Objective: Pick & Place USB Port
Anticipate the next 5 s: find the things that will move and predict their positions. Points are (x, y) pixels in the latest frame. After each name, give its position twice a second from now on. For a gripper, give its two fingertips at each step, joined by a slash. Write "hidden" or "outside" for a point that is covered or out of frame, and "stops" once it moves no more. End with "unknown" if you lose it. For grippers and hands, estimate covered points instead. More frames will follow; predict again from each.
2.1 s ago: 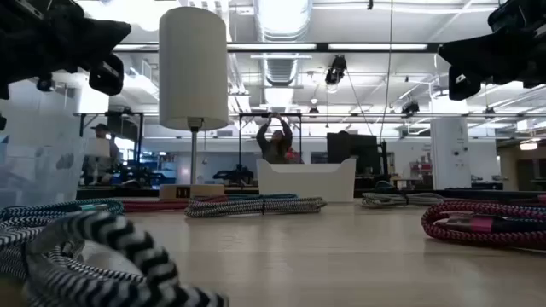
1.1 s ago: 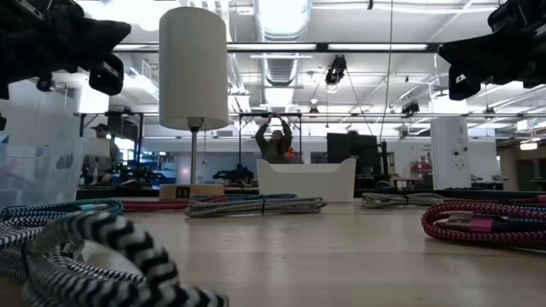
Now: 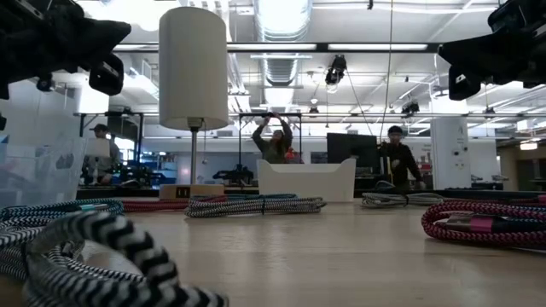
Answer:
white braided cable bundle: (403, 200) (403, 200) (403, 200) (403, 200) (403, 200) (403, 200) (403, 200) (403, 200) (403, 200) (403, 200) (394, 192)
robot's left gripper: (129, 38)/(129, 38) (129, 38)/(129, 38) (129, 38)/(129, 38) (130, 39)/(130, 39) (130, 39)/(130, 39) (140, 43)/(139, 42) (149, 25)/(140, 11) (164, 25)/(158, 11) (176, 49)/(171, 37) (179, 44)/(174, 32) (180, 52)/(175, 40)
robot's right gripper: (443, 50)/(440, 52) (443, 50)/(440, 52) (443, 50)/(440, 52) (443, 50)/(440, 52) (443, 50)/(440, 51) (438, 22)/(436, 24) (416, 5)/(412, 9) (396, 20)/(388, 28) (403, 131)/(395, 133) (404, 201)/(398, 195) (391, 213)/(386, 208)

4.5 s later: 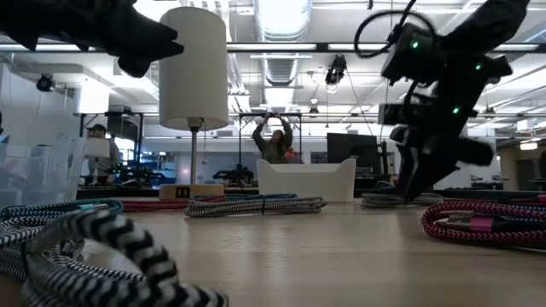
white braided cable bundle: (403, 200) (394, 192) (393, 175) (425, 114) hidden hidden hidden hidden hidden hidden hidden
robot's left gripper: (179, 44)/(174, 32) (180, 52)/(175, 40) (181, 54)/(176, 43) (182, 58)/(177, 47) (182, 60)/(178, 49) (182, 60)/(178, 49) (182, 60)/(178, 48) (182, 60)/(178, 48) (183, 60)/(178, 49) (186, 55)/(182, 43) (199, 63)/(196, 51)
robot's right gripper: (404, 201)/(398, 195) (391, 213)/(386, 208) (375, 178)/(375, 178) (388, 109)/(388, 109) (522, 55)/(522, 55) outside outside outside outside outside (454, 78)/(447, 86)

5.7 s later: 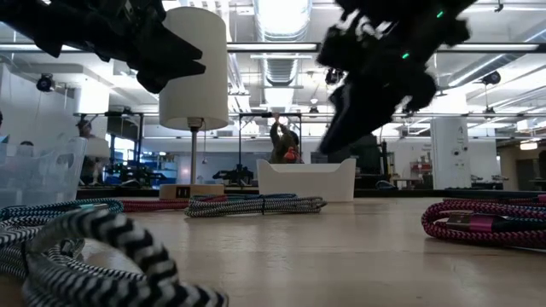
black-and-white braided cable bundle: (255, 206) (248, 206) (259, 205) (327, 142) (420, 93) (486, 91) hidden hidden hidden hidden hidden
robot's right gripper: (323, 154)/(318, 153) (273, 210)/(270, 203) (281, 214)/(281, 213) (347, 141)/(347, 141) (446, 87)/(447, 88) outside outside outside outside outside outside

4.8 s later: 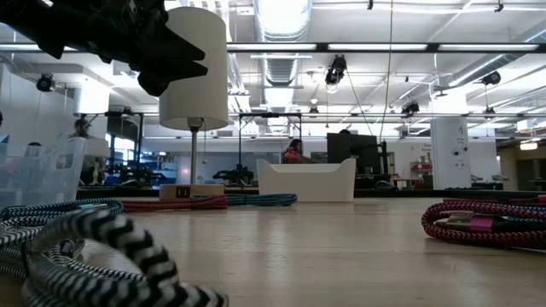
teal braided cable bundle: (245, 200) (245, 200) (245, 200) (245, 200) (245, 200) (244, 195) (243, 183) (242, 172) (205, 107) (94, 80) (29, 107)
robot's left gripper: (203, 66)/(201, 54) (203, 66)/(201, 54) (201, 31)/(190, 14) (222, 31)/(212, 15) (230, 103)/(228, 101) (234, 156)/(236, 159) (236, 195)/(240, 200) (241, 175)/(242, 175) (216, 96)/(216, 95) (103, 73)/(103, 71) outside
robot's right gripper: outside outside (472, 67)/(474, 77) (425, 78)/(422, 83) (374, 71)/(368, 83) (366, 110)/(362, 117) (356, 116)/(353, 123) stops

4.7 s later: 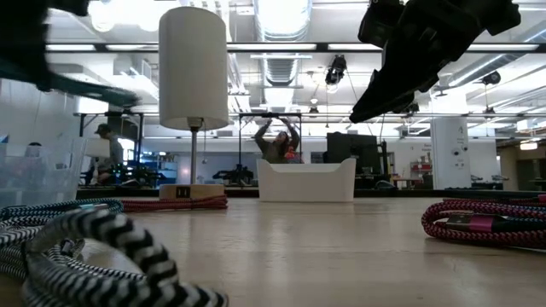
teal braided cable bundle: (44, 80) (19, 124) (7, 171) (10, 200) stops
robot's left gripper: (45, 75)/(45, 74) outside outside outside (35, 57)/(29, 31) (50, 128)/(44, 101) (38, 160)/(30, 148) outside (9, 184)/(2, 186) (7, 214)/(4, 219) (3, 220)/outside

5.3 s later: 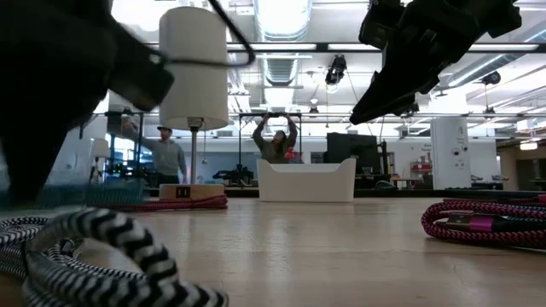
blue braided cable bundle: (53, 196) (68, 72) (15, 119) (13, 154) (11, 189) (10, 196) stops
red braided cable bundle: (503, 203) (503, 203) (503, 203) (503, 203) (503, 203) (503, 203) (503, 203) (498, 201) (491, 198) (485, 195) (401, 136)
robot's left gripper: (28, 188)/(28, 188) (77, 69)/(77, 69) outside outside outside outside (40, 132)/(41, 130) (116, 85)/(119, 82) stops
robot's right gripper: (355, 116)/(352, 122) (355, 116)/(352, 122) (355, 116)/(352, 123) (356, 117)/(353, 123) (365, 121)/(362, 129) (413, 164)/(410, 166) (466, 170)/(466, 168) (474, 190)/(476, 188) (476, 212)/(478, 210) (463, 201)/(463, 201) (379, 134)/(379, 134)

